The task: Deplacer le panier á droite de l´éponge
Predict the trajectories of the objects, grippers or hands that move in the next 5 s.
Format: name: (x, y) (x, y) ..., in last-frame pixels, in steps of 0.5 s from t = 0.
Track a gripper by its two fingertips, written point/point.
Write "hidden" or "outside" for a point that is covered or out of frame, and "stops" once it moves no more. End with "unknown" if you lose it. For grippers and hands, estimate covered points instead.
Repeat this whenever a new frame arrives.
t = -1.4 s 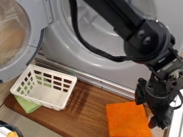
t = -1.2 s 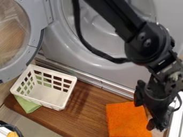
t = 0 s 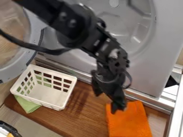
white plastic basket: (44, 88) (44, 88) (44, 88) (44, 88) (44, 88) (46, 88) (48, 87) (63, 87) (86, 86) (110, 91) (120, 104)
black robot gripper: (97, 95)/(113, 113) (72, 94)/(90, 108) (61, 94)/(79, 105) (57, 96)/(74, 106) (63, 96)/(77, 103) (67, 95)/(78, 102) (69, 95)/(76, 100) (84, 94)/(89, 99) (108, 93)/(113, 98) (133, 101)/(138, 105) (142, 115)/(147, 120)

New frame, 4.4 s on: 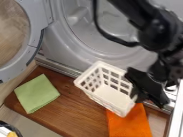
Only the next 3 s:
white plastic basket: (108, 89) (118, 101) (125, 109) (126, 110) stops
black robot gripper: (131, 98)/(136, 102) (140, 112)/(146, 117) (146, 123)/(151, 128) (139, 120)/(153, 134) (139, 116)/(158, 136) (145, 112)/(165, 133) (149, 104)/(171, 125)

